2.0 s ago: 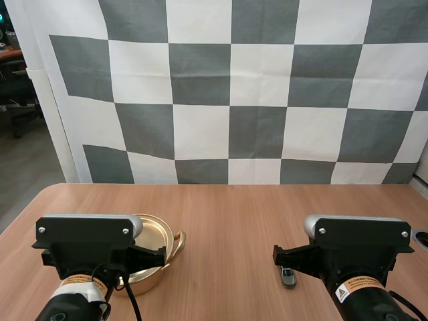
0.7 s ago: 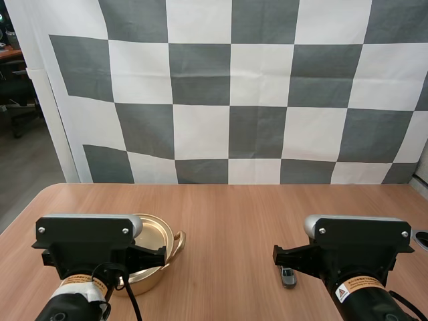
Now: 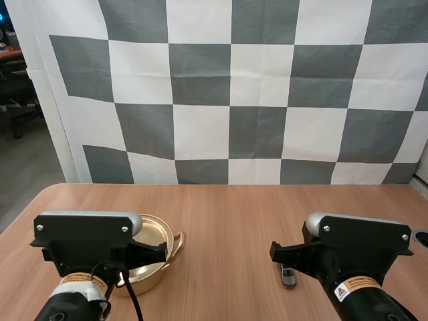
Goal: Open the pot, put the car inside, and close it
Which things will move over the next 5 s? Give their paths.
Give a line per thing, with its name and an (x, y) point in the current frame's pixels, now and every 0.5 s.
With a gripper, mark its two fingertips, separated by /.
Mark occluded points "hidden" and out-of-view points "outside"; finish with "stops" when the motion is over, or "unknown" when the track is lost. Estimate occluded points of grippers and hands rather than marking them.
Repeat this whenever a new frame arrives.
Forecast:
robot's left gripper: (126, 221)/(126, 221) (125, 201)/(125, 201) (118, 120)/(118, 120) (99, 63)/(99, 63) (122, 159)/(122, 159) (110, 225)/(110, 225) (107, 227)/(107, 227) (93, 218)/(130, 236) (101, 211)/(141, 224) (111, 235)/(147, 247) (112, 217)/(148, 227)
robot's right gripper: (311, 228)/(311, 229) (321, 196)/(321, 196) (341, 126)/(341, 126) (328, 176)/(328, 176) (305, 197)/(305, 197) stops

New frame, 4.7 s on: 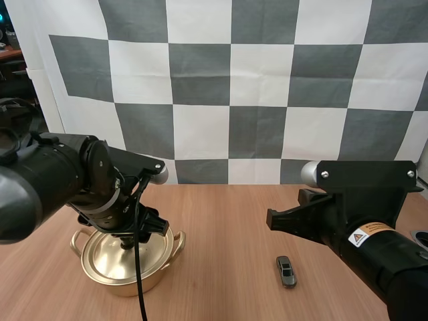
gold pot lid with black knob: (127, 249) (127, 249) (127, 249) (127, 249) (125, 249) (127, 246) (129, 232) (124, 182) (115, 129) (102, 123) (104, 128)
robot's left gripper: (112, 223)/(148, 235) (114, 226)/(149, 237) (114, 228)/(148, 240) (116, 232)/(149, 244) (118, 233)/(147, 243) (114, 236)/(128, 239) (126, 226)/(140, 228) (117, 164)/(132, 167) (98, 111)/(118, 113) (79, 103)/(103, 107) (87, 115)/(109, 118)
robot's right gripper: (305, 197)/(305, 197) (305, 197)/(305, 197) (305, 197)/(305, 197) (305, 197)/(305, 197) (305, 197)/(305, 197) (305, 197)/(305, 197) (305, 197)/(305, 197) (304, 197)/(305, 197) (310, 183)/(310, 183) (296, 191)/(296, 191) (291, 202)/(292, 202)

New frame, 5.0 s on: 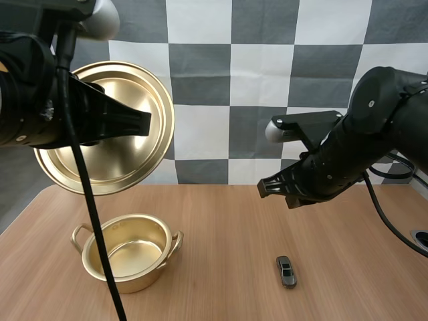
robot's right gripper: (291, 202)/(292, 202) (282, 234)/(312, 219) (269, 244)/(301, 229) (289, 273)/(319, 254) (282, 277)/(312, 261) (278, 272)/(307, 257) (275, 277)/(302, 263) (274, 277)/(300, 263) (274, 274)/(300, 260) (275, 279)/(298, 267) (281, 280)/(293, 273)

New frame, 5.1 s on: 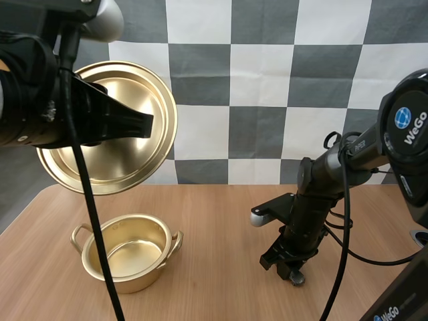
gold pot lid with black knob: (107, 128) (107, 128) (105, 127) (71, 93) (41, 69) (31, 70) (22, 71) (17, 73) stops
dark gray toy car: (291, 271) (277, 243) (258, 219) (232, 204) (204, 203) (178, 222) (152, 240) (142, 239) (138, 244) (129, 249) (118, 250)
robot's left gripper: (90, 114)/(112, 118) (90, 114)/(112, 118) (90, 114)/(112, 118) (26, 55)/(58, 63) outside/(31, 49) outside/(17, 48) outside/(6, 48) outside stops
robot's right gripper: (281, 281)/(293, 274) (266, 244)/(278, 238) (246, 231)/(258, 226) (233, 183)/(246, 178) (185, 201)/(197, 194) (163, 205)/(174, 197) (143, 253)/(152, 244) (129, 229)/(138, 222) (131, 249)/(140, 242) (128, 251)/(136, 244) (106, 257)/(116, 249)

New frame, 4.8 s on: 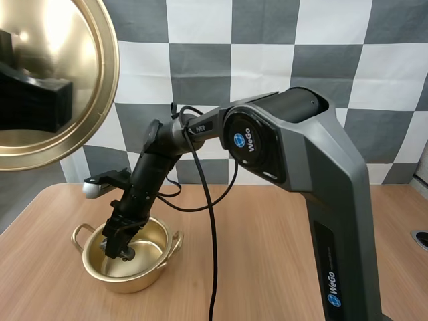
gold pot lid with black knob: (17, 73) (17, 73) (17, 73) (19, 73) (21, 73) (44, 107) (88, 172) (107, 209) (115, 222) (123, 232) (125, 238)
dark gray toy car: (118, 250) (118, 249) (121, 258) (122, 261) (122, 261) (122, 261) (122, 261) (122, 261) (122, 261) (122, 261) hidden
robot's left gripper: outside outside outside outside outside/(1, 47) outside/(32, 83) (78, 169)/(99, 175) (99, 189)/(116, 193) (109, 217)/(124, 221) (119, 219)/(132, 223) (121, 226)/(134, 230)
robot's right gripper: (112, 255)/(120, 248) (111, 256)/(120, 247) (115, 257)/(131, 243) (113, 252)/(133, 234) (140, 193)/(158, 176) (201, 97)/(225, 92) (245, 18)/(281, 10) outside stops

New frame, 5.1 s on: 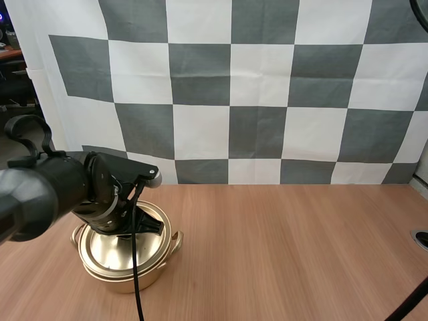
robot's left gripper: (121, 226)/(134, 230) (120, 226)/(134, 230) (111, 221)/(144, 233) (110, 205)/(144, 217) (113, 149)/(113, 149) (89, 109)/(89, 109) (99, 138)/(99, 138) (114, 183)/(114, 183) (131, 227)/(131, 227) stops
robot's right gripper: outside outside outside outside outside outside outside (394, 55)/(394, 55) (336, 126)/(336, 126) (320, 149)/(321, 149) (316, 177)/(316, 177)

